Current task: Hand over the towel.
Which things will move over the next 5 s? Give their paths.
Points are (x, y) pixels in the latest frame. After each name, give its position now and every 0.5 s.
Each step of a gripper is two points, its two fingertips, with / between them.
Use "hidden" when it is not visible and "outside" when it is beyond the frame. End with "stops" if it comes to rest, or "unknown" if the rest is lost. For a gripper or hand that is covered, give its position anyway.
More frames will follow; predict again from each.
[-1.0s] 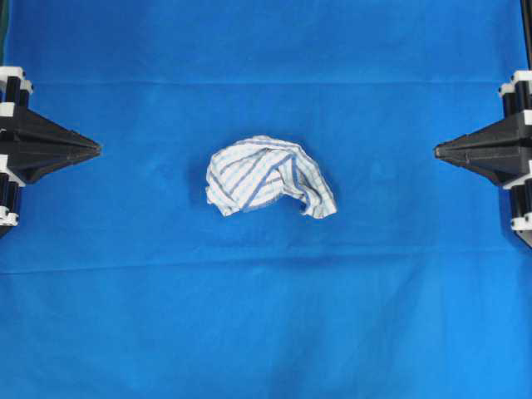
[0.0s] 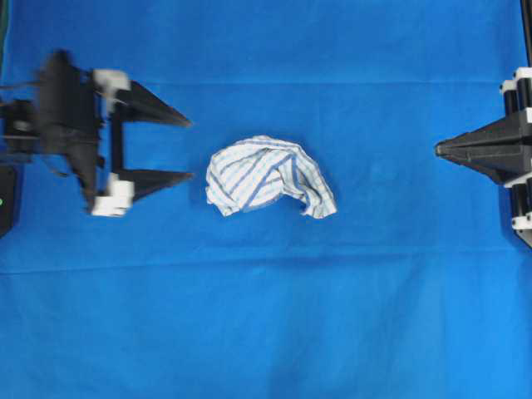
white towel with blue stripes: (269, 175) (269, 175) (270, 174) (250, 166) (233, 149) (224, 148) (222, 154) (213, 156) (207, 155) (216, 148) (252, 147)
robot's left gripper: (186, 110)/(188, 177) (222, 159)/(226, 212) (226, 172)/(228, 196) (225, 152)/(226, 158) (184, 114)/(185, 122) (183, 117)/(183, 125) (182, 124)/(182, 132) (183, 126)/(183, 133) (182, 128)/(182, 136) (186, 106)/(185, 152) (151, 85)/(149, 162)
robot's right gripper: (432, 173)/(430, 152) (430, 174)/(428, 153) (427, 174)/(425, 154) (426, 170)/(424, 150) (422, 164)/(421, 144) (413, 162)/(412, 141) (314, 177)/(317, 106) (218, 199)/(221, 128) (207, 175)/(210, 134) (217, 163)/(218, 142) (304, 157)/(304, 135)

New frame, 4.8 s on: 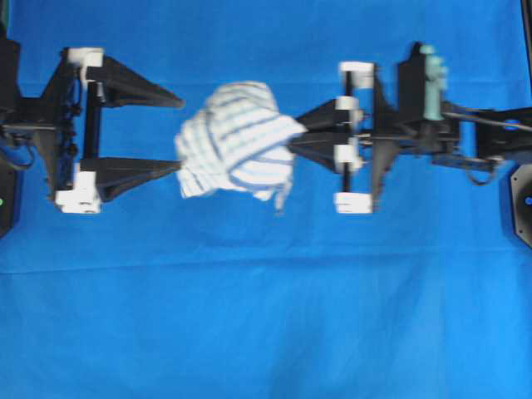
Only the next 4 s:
white towel with blue stripes: (239, 143) (276, 156) (298, 165) (285, 167) (278, 168) stops
robot's left gripper: (172, 89)/(170, 165) (136, 83)/(132, 161) (137, 83)/(134, 161) (138, 84)/(135, 162) (138, 84)/(135, 162) (138, 84)/(135, 162) (139, 84)/(136, 162) (139, 85)/(136, 162) (128, 87)/(125, 164)
robot's right gripper: (264, 159)/(265, 137) (325, 156)/(326, 133) (286, 150)/(288, 130) (283, 168)/(286, 152) (278, 171)/(280, 155) (277, 188)/(286, 139) (295, 160)/(304, 99) (336, 150)/(344, 80) (352, 148)/(360, 76)

